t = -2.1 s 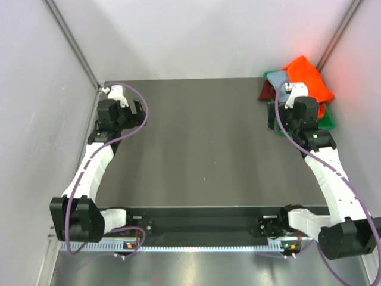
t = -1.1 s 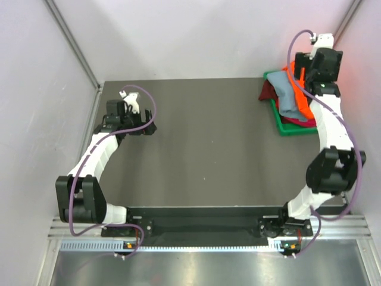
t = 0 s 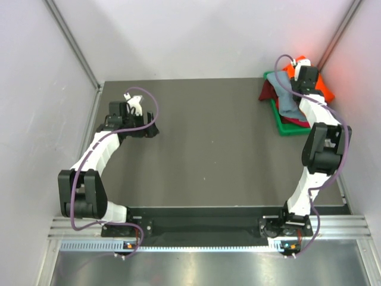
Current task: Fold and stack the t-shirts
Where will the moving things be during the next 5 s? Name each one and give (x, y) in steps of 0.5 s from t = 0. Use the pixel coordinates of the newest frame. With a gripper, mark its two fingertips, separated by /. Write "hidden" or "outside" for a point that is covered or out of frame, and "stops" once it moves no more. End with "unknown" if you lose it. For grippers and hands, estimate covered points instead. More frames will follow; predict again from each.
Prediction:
orange t-shirt: (308, 86) (299, 85) (223, 107) (211, 145) (211, 145) (211, 145) (211, 145) (207, 133) (178, 121) (202, 136) (209, 142)
robot's left gripper: (144, 131)/(159, 132) (142, 132)/(158, 132) (129, 129)/(146, 125) (135, 138)/(151, 135) (140, 135)/(154, 132) (147, 122)/(161, 124) (147, 125)/(160, 126) (140, 127)/(154, 128) (116, 125)/(131, 121) (117, 127)/(131, 122) (123, 133)/(137, 128)
robot's right gripper: (301, 95)/(308, 94) (301, 76)/(302, 76) (262, 77)/(277, 73) (238, 144)/(254, 130) (214, 121)/(228, 106) (206, 123)/(219, 110) (214, 131)/(220, 124) (211, 101)/(211, 100) (167, 77)/(168, 76) (239, 99)/(239, 99) (208, 127)/(217, 111)

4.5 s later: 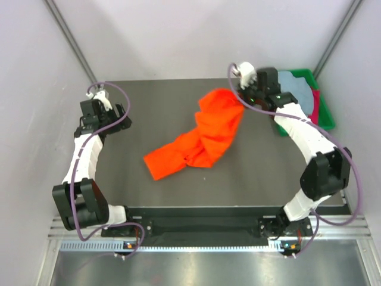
orange t-shirt: (202, 136) (209, 142) (216, 148) (210, 144) (196, 135) (185, 128) (190, 133) stops
robot's left gripper: (117, 127)/(131, 122) (123, 133)/(137, 128) (118, 135)/(134, 130) (119, 137)/(135, 132) (120, 137)/(135, 132) (110, 138)/(125, 132) (113, 138)/(128, 132) (127, 141)/(140, 137) (150, 153)/(162, 155) (158, 161)/(167, 167) (157, 160)/(157, 160)
robot's right gripper: (239, 99)/(239, 99) (208, 127)/(216, 111) (185, 159)/(186, 143) (185, 154)/(186, 142) (185, 146)/(185, 146) (162, 79)/(162, 78) (224, 130)/(235, 116) (193, 99)/(206, 84) (188, 113)/(199, 100) stops

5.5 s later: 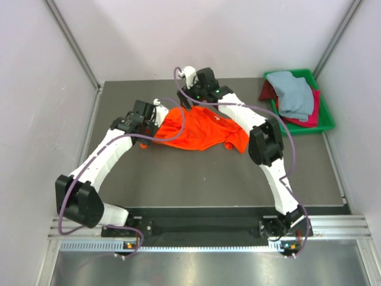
orange t-shirt: (196, 129) (197, 129) (205, 136) (207, 138) (207, 138) (207, 138) (207, 138) (209, 126) (209, 115) (209, 106) (195, 111)
robot's left gripper: (147, 140)/(147, 140) (145, 144)/(145, 144) (147, 143)/(147, 143) (149, 141)/(149, 141) (150, 141)/(150, 141) (151, 138)/(151, 138) (151, 139)/(151, 139) (147, 129)/(147, 129) (139, 111)/(139, 111) (121, 78)/(121, 78) (114, 61)/(114, 61)
robot's right gripper: (182, 105)/(194, 94) (204, 121)/(217, 113) (223, 141)/(236, 133) (208, 98)/(221, 91) (210, 106)/(222, 100) (209, 108)/(220, 102) (212, 111)/(216, 109) (217, 102)/(217, 102) (234, 59)/(235, 58) (271, 63)/(272, 63) (327, 40)/(328, 39)

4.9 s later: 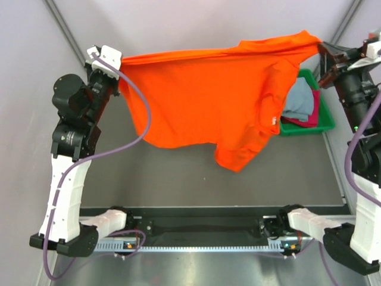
orange t-shirt: (214, 95) (162, 142) (160, 154) (206, 114) (218, 136) (217, 141) (217, 140) (214, 139) (213, 138) (214, 115) (230, 101)
robot's left gripper: (115, 62)/(115, 62) (130, 99)/(130, 99) (160, 117)/(160, 117) (183, 33)/(183, 33) (185, 131)/(185, 131) (177, 155)/(177, 155) (176, 146)/(176, 146) (170, 143)/(170, 143) (162, 137)/(162, 137) (155, 92)/(155, 92) (151, 71)/(151, 71)
robot's right gripper: (323, 41)/(324, 41) (290, 64)/(291, 64) (248, 98)/(269, 93) (252, 106)/(274, 100) (250, 113)/(271, 106) (240, 172)/(249, 156) (245, 171)/(252, 155) (244, 157)/(247, 150) (249, 137)/(250, 137) (262, 77)/(262, 77) (315, 61)/(316, 61)

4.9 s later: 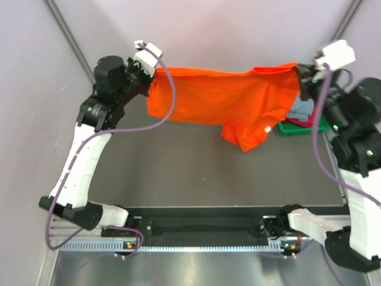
orange t-shirt: (229, 100) (232, 105) (218, 139) (210, 148) (206, 139) (202, 131) stops
robot's left gripper: (154, 73)/(154, 73) (138, 56)/(138, 56) (159, 114)/(159, 114) (163, 106)/(163, 106) (153, 97)/(153, 97) (151, 91)/(155, 94) (141, 90)/(153, 96) (146, 110)/(147, 110) (146, 128)/(146, 128) (149, 148)/(149, 148) (148, 152)/(148, 152)
robot's right gripper: (297, 64)/(298, 64) (356, 50)/(357, 49) (272, 76)/(272, 75) (242, 81)/(243, 80) (239, 73)/(239, 73) (235, 78)/(236, 78) (238, 78)/(239, 78) (238, 81)/(239, 80) stops

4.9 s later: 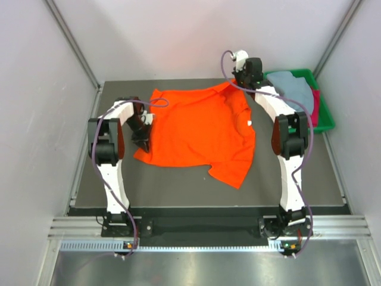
robot's left gripper: (148, 152)/(148, 152) (140, 152)/(140, 152) (136, 156)/(136, 156) (133, 153)/(133, 153) (133, 106)/(143, 108) (152, 97)/(162, 102) (156, 96)/(162, 101) (157, 96)/(159, 98) (155, 97)/(155, 97) (148, 94)/(148, 94) (142, 82)/(142, 82)

